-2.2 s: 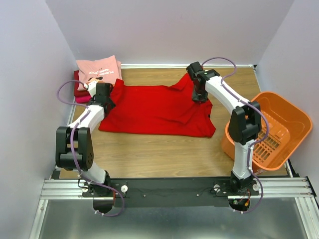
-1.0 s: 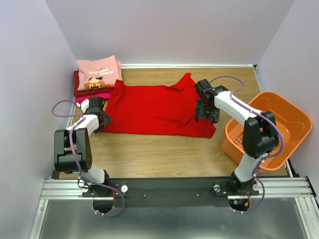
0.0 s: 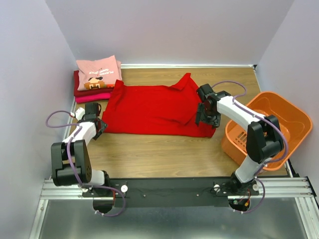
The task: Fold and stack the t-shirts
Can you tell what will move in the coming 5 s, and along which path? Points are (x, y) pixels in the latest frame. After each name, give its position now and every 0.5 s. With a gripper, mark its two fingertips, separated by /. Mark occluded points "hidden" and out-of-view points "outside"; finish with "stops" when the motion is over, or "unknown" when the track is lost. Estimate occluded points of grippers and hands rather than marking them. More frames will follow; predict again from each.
red t-shirt: (159, 110) (159, 110) (159, 109) (157, 110) (157, 110) (155, 110) (155, 113) (155, 116) stops
robot's left gripper: (97, 136)/(103, 129) (101, 129)/(101, 129) (95, 123)/(95, 123) (92, 124)/(92, 124) (92, 124)/(92, 124) (88, 124)/(88, 124) stops
robot's right gripper: (199, 125)/(212, 128) (199, 126)/(212, 129) (200, 129)/(212, 131) (198, 136)/(206, 138) (198, 136)/(202, 137) (201, 137)/(201, 137) (205, 139)/(205, 139) (202, 144)/(210, 144) (200, 148)/(209, 150) (204, 148)/(209, 150) (201, 147)/(206, 148)

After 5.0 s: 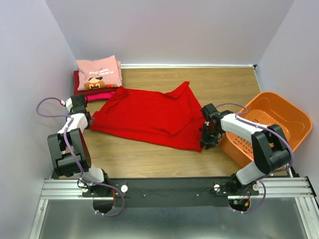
robot's left gripper: (87, 125)/(87, 125) (87, 125)/(87, 125) (86, 125)/(86, 125) (86, 126)/(86, 126) (87, 128)/(87, 128) (87, 128)/(87, 128) (87, 128)/(87, 128) (87, 128)/(87, 128) (88, 129)/(88, 129) (86, 132)/(91, 128) (80, 126)/(93, 116)
robot's right gripper: (201, 147)/(206, 148) (200, 148)/(201, 148) (204, 147)/(204, 147) (210, 145)/(210, 145) (206, 142)/(211, 142) (200, 143)/(205, 143) (199, 148)/(204, 149) (200, 150)/(201, 150) (205, 150)/(205, 150) (204, 150)/(208, 150) (188, 132)/(197, 132)

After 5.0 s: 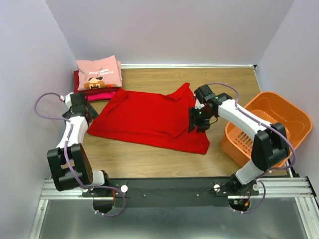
red t-shirt: (156, 120) (156, 120) (156, 120) (156, 120) (156, 120) (156, 120) (156, 120) (156, 120) (156, 121) (158, 126) (158, 126)
robot's left gripper: (80, 126)/(93, 116) (117, 117)/(131, 111) (119, 119)/(133, 114) (119, 122)/(133, 117) (117, 127)/(132, 123) (117, 129)/(132, 124) (117, 128)/(131, 123) (116, 130)/(131, 125) (117, 129)/(131, 124) (115, 134)/(130, 127) (117, 114)/(132, 107)
robot's right gripper: (188, 132)/(197, 132) (176, 135)/(183, 135) (173, 136)/(179, 136) (173, 133)/(173, 133) (169, 125)/(169, 125) (166, 121)/(171, 121) (161, 112)/(169, 112) (176, 134)/(186, 133) (179, 139)/(189, 139) (181, 146)/(190, 146) (177, 133)/(187, 134)

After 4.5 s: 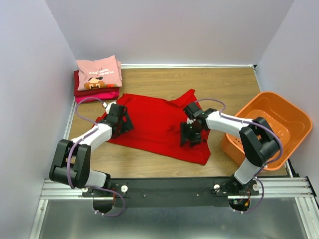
red t-shirt: (158, 126) (158, 126) (158, 130) (158, 134) (158, 136) (158, 139) stops
robot's left gripper: (115, 134)/(130, 127) (117, 114)/(132, 107) (120, 124)/(134, 118) (117, 135)/(131, 128) (112, 117)/(128, 109) (111, 103)/(126, 97) (113, 101)/(128, 96) (113, 103)/(128, 98) (114, 105)/(127, 102) (117, 104)/(125, 102) (118, 105)/(124, 104)
robot's right gripper: (181, 146)/(190, 146) (177, 133)/(187, 134) (179, 139)/(189, 139) (180, 147)/(189, 148) (178, 139)/(188, 141) (186, 103)/(196, 105) (194, 99)/(202, 101) (196, 101)/(200, 102) (196, 101)/(197, 101) stops

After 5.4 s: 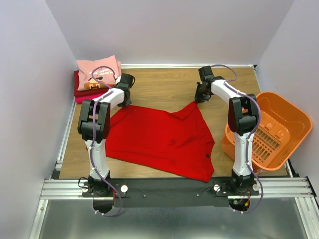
red t-shirt: (159, 140) (159, 140) (158, 139) (157, 139) (156, 142) (155, 146) (153, 149) stops
robot's left gripper: (121, 106)/(124, 105) (121, 105)/(121, 105) (111, 100)/(111, 100) (105, 103)/(105, 103) (99, 104)/(99, 104) (96, 104)/(96, 104) (94, 115)/(94, 115) (90, 120)/(90, 120) (81, 124)/(97, 119) (92, 113)/(106, 110) (98, 121)/(109, 118)
robot's right gripper: (196, 102)/(196, 102) (195, 103)/(195, 103) (196, 98)/(196, 98) (197, 100)/(197, 100) (195, 116)/(195, 116) (198, 127)/(198, 127) (201, 143)/(201, 143) (203, 160)/(203, 160) (199, 164)/(206, 167) (193, 151)/(201, 154) (196, 151)/(204, 153)

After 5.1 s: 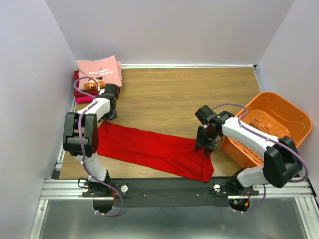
red t-shirt: (152, 151) (152, 151) (152, 151) (150, 149) (146, 144) (144, 137) (143, 137) (143, 137) (143, 136) (144, 131) (145, 124)
robot's left gripper: (98, 122)/(109, 120) (102, 122)/(107, 121) (106, 123)/(106, 123) (96, 121)/(96, 121) (93, 119)/(93, 119) (89, 118)/(89, 118) (88, 117)/(88, 117) (88, 117)/(88, 117) (87, 118)/(87, 118) (86, 119)/(86, 119) (86, 114)/(91, 113)
robot's right gripper: (196, 150)/(204, 153) (197, 151)/(206, 153) (198, 150)/(207, 152) (199, 150)/(208, 152) (194, 140)/(203, 141) (195, 118)/(204, 120) (196, 112)/(204, 114) (196, 117)/(203, 119) (201, 118)/(201, 118) (205, 112)/(205, 112) (202, 100)/(208, 102)

